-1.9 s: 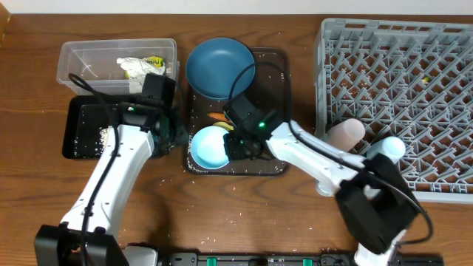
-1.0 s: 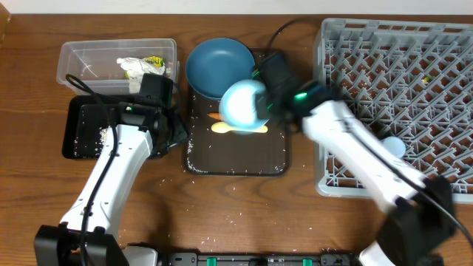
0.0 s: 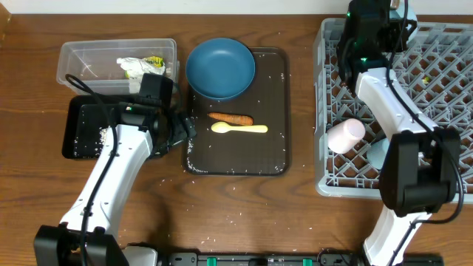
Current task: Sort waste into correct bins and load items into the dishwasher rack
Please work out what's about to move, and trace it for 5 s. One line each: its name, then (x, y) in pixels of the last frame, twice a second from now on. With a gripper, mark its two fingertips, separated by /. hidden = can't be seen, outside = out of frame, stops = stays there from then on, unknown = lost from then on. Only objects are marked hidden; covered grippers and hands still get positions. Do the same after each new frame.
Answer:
small light blue bowl: (400, 21) (389, 32) (377, 38) (356, 63) stops
dark blue plate: (220, 68) (220, 68) (220, 68) (220, 68) (220, 68) (220, 68) (222, 72) (228, 72) (240, 66) (359, 21) (438, 18)
right gripper: (404, 27)/(409, 26) (395, 36)/(400, 34) (383, 41)/(388, 40) (346, 61)/(353, 49) (291, 77)/(297, 59) (251, 76)/(252, 60) (245, 82)/(247, 72) (254, 82)/(256, 76) (271, 70)/(273, 64) (373, 39)/(377, 33) (444, 36)/(449, 32)

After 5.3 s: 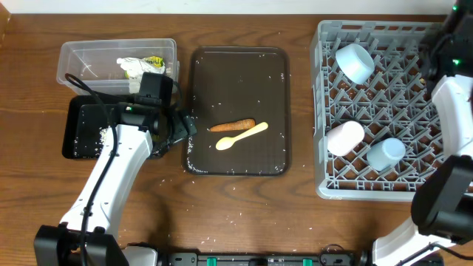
dark blue plate: hidden (466, 49) (461, 48) (466, 43) (454, 51) (441, 59) (422, 64) (407, 67) stops
left gripper: (153, 153)/(183, 135) (153, 153)/(183, 135) (153, 153)/(183, 135) (153, 153)/(183, 135) (153, 153)/(183, 135) (153, 153)/(183, 135) (153, 153)/(183, 135) (156, 151)/(186, 132) (168, 142)/(194, 122) (180, 133)/(202, 111) (219, 134)/(234, 113)
right gripper: (462, 37)/(467, 33) (462, 63)/(468, 59) (460, 63)/(466, 59) (455, 59)/(462, 55) (426, 61)/(435, 47) (393, 64)/(403, 42) (344, 69)/(346, 47) (310, 74)/(307, 52) (318, 79)/(316, 57) (326, 83)/(324, 62) (342, 90)/(342, 66)

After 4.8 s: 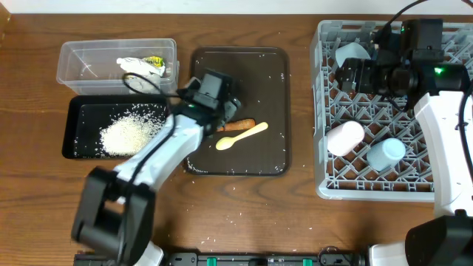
orange carrot: (234, 126) (234, 126) (234, 126) (221, 106) (144, 126) (139, 136) (134, 146) (130, 153) stops
left gripper: (213, 132)/(231, 111) (228, 139)/(240, 117) (231, 134)/(236, 121) (217, 114)/(223, 101) (140, 133)/(144, 120) (130, 142)/(135, 122) (119, 150)/(127, 125) (111, 157)/(121, 127) stops
right gripper: (342, 89)/(342, 65) (341, 92)/(342, 68) (341, 92)/(342, 68) (341, 92)/(342, 68) (341, 92)/(342, 68) (309, 102)/(305, 80) (277, 112)/(267, 92) (245, 129)/(229, 114) (235, 152)/(218, 140) (236, 149)/(220, 138) (233, 145)/(224, 139)

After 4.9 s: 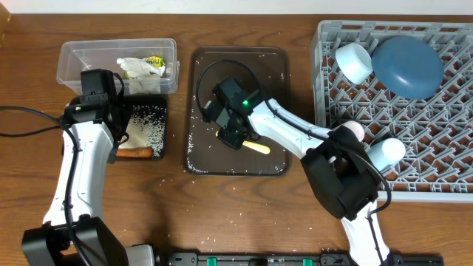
yellow plastic spoon: (242, 143) (243, 147) (240, 153) (241, 150) (243, 143) (247, 143) (252, 143) (255, 143) (255, 143) (255, 143) (262, 139)
right gripper: (234, 146)/(223, 139) (233, 147)/(227, 142) (238, 158)/(228, 151) (241, 158)/(229, 150) (243, 154)/(230, 146) (249, 141)/(235, 131) (255, 129)/(241, 117) (258, 123)/(244, 110) (250, 138)/(237, 127) (250, 139)/(240, 130) (254, 133)/(251, 127)

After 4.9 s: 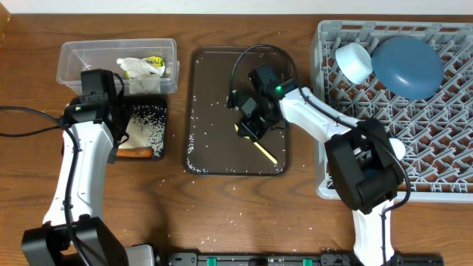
yellow plastic spoon: (256, 143) (288, 121) (320, 98) (337, 87) (330, 92) (326, 95) stops
right gripper: (247, 137)/(244, 132) (282, 113)/(279, 109) (318, 89)/(314, 87) (337, 75)/(333, 69) (333, 77)/(327, 60) (337, 85)/(330, 60) (343, 91)/(336, 62) (345, 86)/(350, 58) (348, 114)/(392, 109) (336, 151)/(380, 148) (335, 153)/(378, 148)

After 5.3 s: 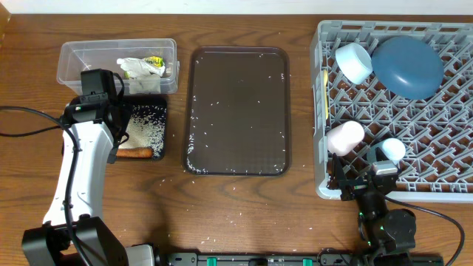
left gripper: (111, 158)/(122, 127) (110, 162)/(122, 129) (99, 158)/(132, 132) (89, 154)/(141, 136) (104, 156)/(149, 142) (115, 153)/(157, 145) (119, 152)/(161, 147) stops

